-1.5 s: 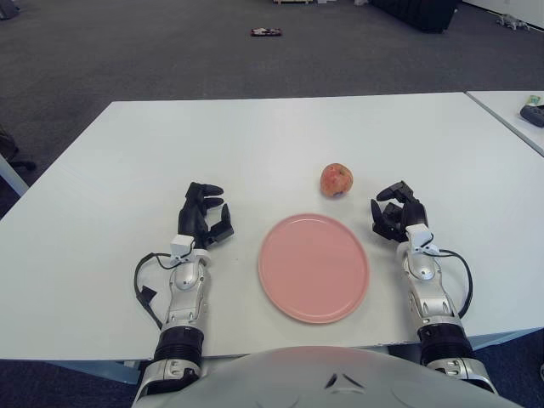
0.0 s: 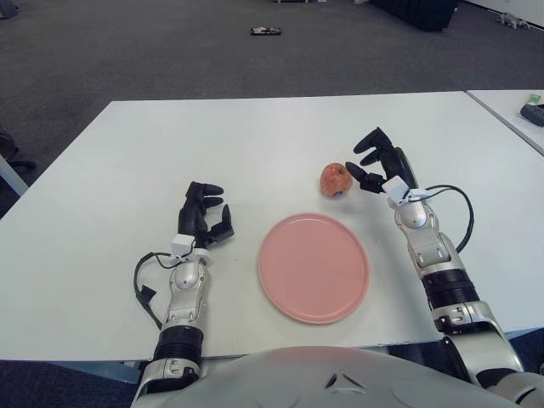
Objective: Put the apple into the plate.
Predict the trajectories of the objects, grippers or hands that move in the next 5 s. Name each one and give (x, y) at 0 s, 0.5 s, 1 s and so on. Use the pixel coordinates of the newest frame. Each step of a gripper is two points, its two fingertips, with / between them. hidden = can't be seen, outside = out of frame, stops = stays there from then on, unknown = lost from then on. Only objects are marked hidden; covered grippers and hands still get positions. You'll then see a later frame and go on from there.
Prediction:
red apple: (337, 179) (337, 179) (337, 179) (337, 178) (335, 176) (332, 177) (329, 177) (326, 178) (323, 179) (320, 180) (320, 175)
right gripper: (346, 163)/(354, 151) (340, 179)/(343, 149) (333, 195)/(332, 147) (330, 200)/(328, 145) (328, 199)/(327, 145) (324, 199)/(322, 150) (320, 200)/(317, 155) (318, 200)/(313, 159) (316, 201)/(310, 161) (314, 201)/(307, 164) (314, 196)/(307, 159)

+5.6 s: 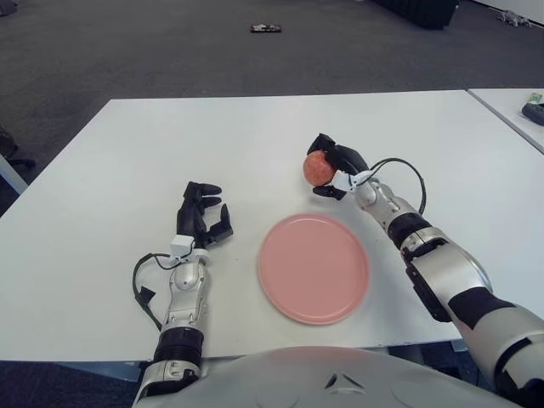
red apple: (320, 168) (326, 162) (324, 193) (324, 226) (323, 247) (326, 250) (325, 248) (323, 245) (324, 242) (325, 237) (328, 234)
right gripper: (313, 190)/(308, 153) (318, 186)/(310, 146) (318, 219)/(305, 174) (324, 254)/(301, 210) (328, 276)/(299, 234) (332, 278)/(303, 237) (331, 276)/(302, 232) (329, 276)/(294, 216) (327, 273)/(294, 199) (322, 266)/(300, 189) (324, 244)/(319, 169)

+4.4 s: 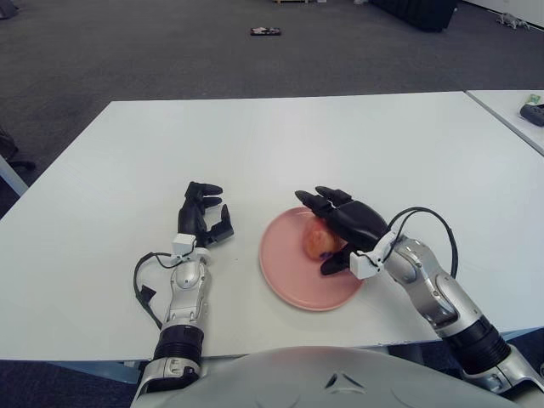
right gripper: (321, 270)/(296, 193) (324, 248)/(315, 173) (326, 226)/(334, 154) (344, 204)/(354, 157) (365, 181)/(374, 166) (366, 186)/(375, 183) (366, 192)/(374, 190) (366, 191)/(373, 189) (367, 196)/(374, 192) (370, 200)/(376, 197) (377, 204)/(383, 201)

